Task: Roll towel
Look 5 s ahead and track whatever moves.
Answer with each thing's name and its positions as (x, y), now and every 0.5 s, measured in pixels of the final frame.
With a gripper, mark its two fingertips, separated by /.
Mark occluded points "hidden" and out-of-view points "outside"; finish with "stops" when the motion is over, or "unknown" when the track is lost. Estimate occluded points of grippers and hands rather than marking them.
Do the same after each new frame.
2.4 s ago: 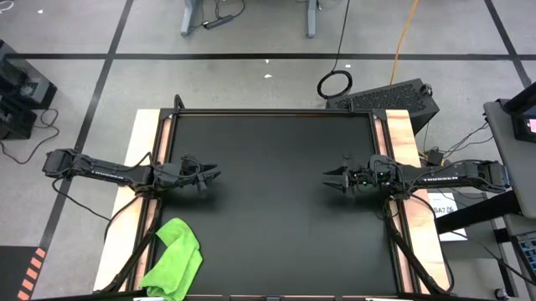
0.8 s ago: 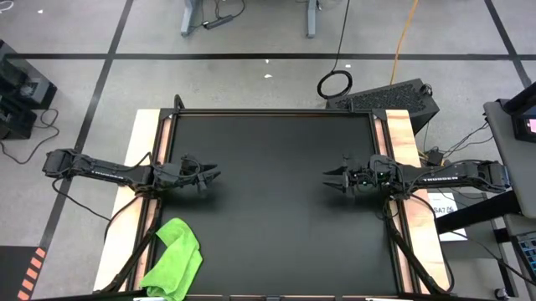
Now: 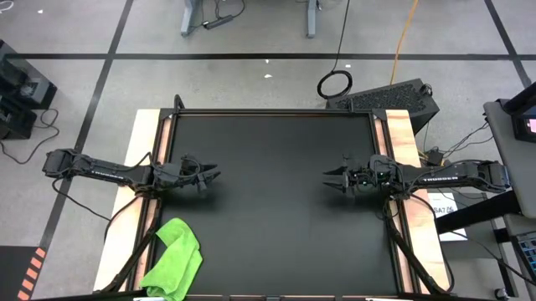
right gripper: (322, 173)/(322, 183) (322, 173)/(322, 183) (322, 173)/(322, 183) (322, 168)/(322, 178) (323, 166)/(324, 174) (323, 166)/(323, 175) (310, 166)/(313, 177) (285, 179)/(289, 191) (244, 212)/(249, 223) (219, 231)/(224, 243) (204, 242)/(209, 254)

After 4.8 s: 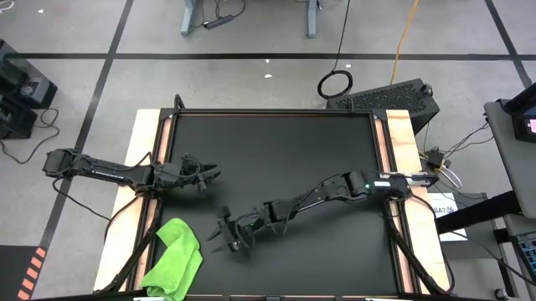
green towel: (174, 261) (174, 261) (174, 261) (174, 261) (174, 261) (174, 261) (174, 261) (174, 261) (184, 259) (221, 220) (229, 216)
left gripper: (218, 166)/(221, 172) (218, 166)/(221, 172) (216, 161)/(220, 171) (219, 159)/(221, 169) (218, 166)/(220, 175) (204, 193)/(210, 199) (190, 221)/(199, 222) (185, 235)/(193, 237) (202, 232)/(205, 234) (217, 216)/(219, 218) (217, 225)/(220, 225)
right gripper: (206, 241)/(211, 253) (200, 243)/(206, 255) (206, 242)/(211, 253) (214, 238)/(220, 246) (236, 237)/(245, 243) (243, 240)/(253, 245) (251, 243)/(261, 247) (254, 249)/(265, 253) (254, 251)/(265, 256) (250, 236)/(260, 245) (248, 227)/(257, 237)

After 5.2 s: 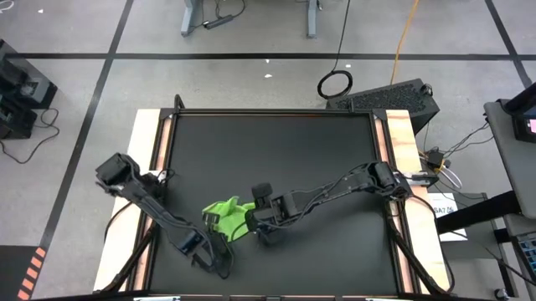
green towel: (229, 219) (229, 220) (229, 219) (230, 218) (235, 219) (240, 220) (243, 220) stops
left gripper: (216, 231)/(219, 231) (215, 232)/(219, 232) (215, 232)/(219, 232) (217, 229)/(221, 230) (228, 222)/(233, 226) (239, 214)/(244, 222) (243, 214)/(248, 222) (240, 221)/(243, 226) stops
right gripper: (247, 225)/(255, 235) (242, 214)/(249, 225) (243, 210)/(248, 220) (245, 211)/(248, 216) (252, 211)/(255, 216) (260, 212)/(262, 216) (264, 212)/(266, 216) (265, 211)/(268, 217) (267, 208)/(271, 218) (269, 206)/(271, 216) (270, 205)/(271, 210)

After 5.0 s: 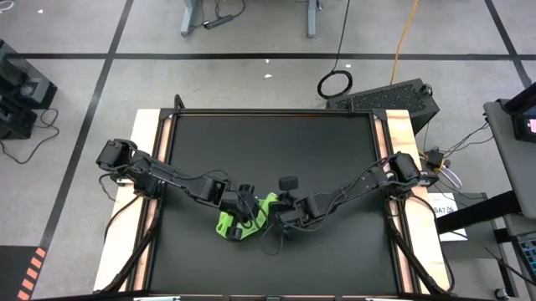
green towel: (245, 218) (279, 201) (322, 179) (315, 203) (317, 211) (318, 215) (318, 214) (310, 208) (279, 188) (267, 210) (267, 212)
left gripper: (239, 220)/(243, 227) (243, 205)/(246, 217) (249, 188)/(250, 203) (270, 203)/(270, 218) (290, 203)/(288, 218) (303, 209)/(298, 221) (300, 210)/(297, 216) (289, 205)/(288, 207) (256, 187)/(257, 189) (247, 228)/(250, 232) (245, 235)/(252, 242)
right gripper: (270, 205)/(271, 210) (289, 200)/(290, 203) (310, 193)/(311, 196) (320, 221)/(322, 224) (326, 240)/(328, 243) (332, 247)/(333, 250) (331, 247)/(332, 250) (329, 241)/(330, 244) (319, 214)/(320, 218) (314, 214)/(315, 217) (312, 217)/(313, 219)

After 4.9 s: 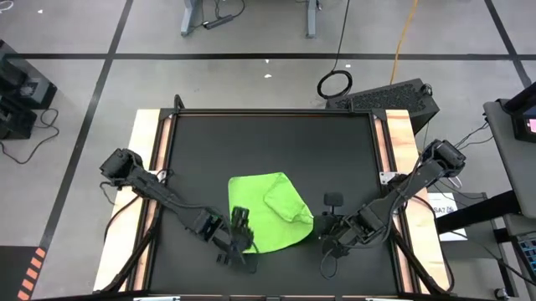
green towel: (267, 212) (267, 212) (267, 212) (267, 213) (268, 222) (275, 219) (279, 211) (280, 207) (279, 200) (278, 192) (279, 195)
left gripper: (246, 232)/(254, 240) (238, 244)/(245, 250) (239, 243)/(243, 247) (234, 228)/(236, 230) (219, 208)/(220, 210) (215, 210)/(216, 212) (219, 203)/(219, 205) (221, 186)/(222, 189) (227, 172)/(228, 175) (237, 162)/(240, 164) (238, 169)/(240, 171)
right gripper: (312, 217)/(312, 219) (312, 218)/(313, 220) (312, 218)/(313, 221) (312, 217)/(313, 219) (321, 214)/(321, 217) (334, 211)/(334, 214) (338, 203)/(339, 205) (342, 192)/(342, 195) (338, 184)/(339, 186) (324, 178)/(324, 182) (320, 184)/(321, 187)

